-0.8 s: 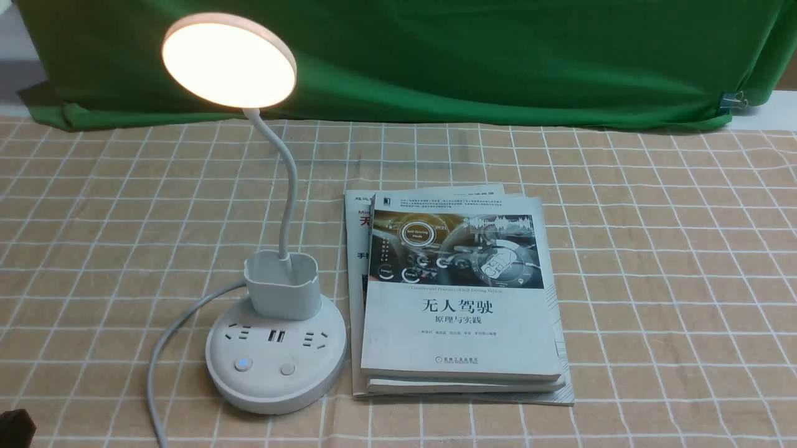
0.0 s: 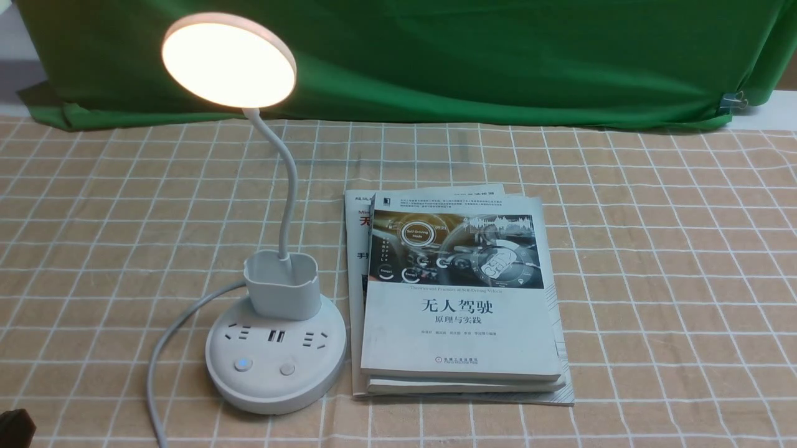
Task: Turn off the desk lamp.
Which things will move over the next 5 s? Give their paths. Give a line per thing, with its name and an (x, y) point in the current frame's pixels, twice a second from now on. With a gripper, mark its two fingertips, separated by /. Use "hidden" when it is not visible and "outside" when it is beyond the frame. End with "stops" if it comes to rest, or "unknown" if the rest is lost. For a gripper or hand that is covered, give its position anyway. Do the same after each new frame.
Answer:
robot's left gripper: outside outside (71, 377)/(71, 377) (188, 390)/(188, 390) (293, 368)/(293, 368) (288, 373)/(288, 373) (289, 373)/(289, 373) (294, 371)/(294, 371) (294, 381)/(294, 381) (294, 382)/(294, 382) (293, 361)/(293, 361)

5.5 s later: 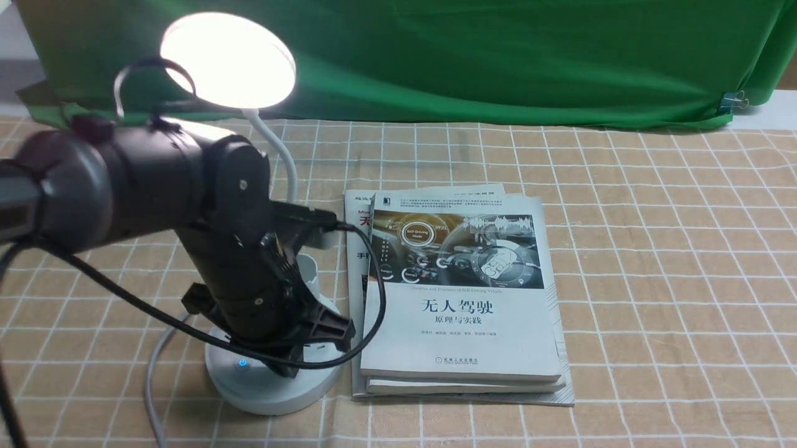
robot's left gripper: (295, 371)/(295, 371) (292, 361)/(292, 361) (239, 349)/(239, 349) (146, 397)/(146, 397) (138, 405)/(138, 405) (122, 400)/(122, 400) outside (2, 430)/(2, 430) (14, 431)/(14, 431) stops

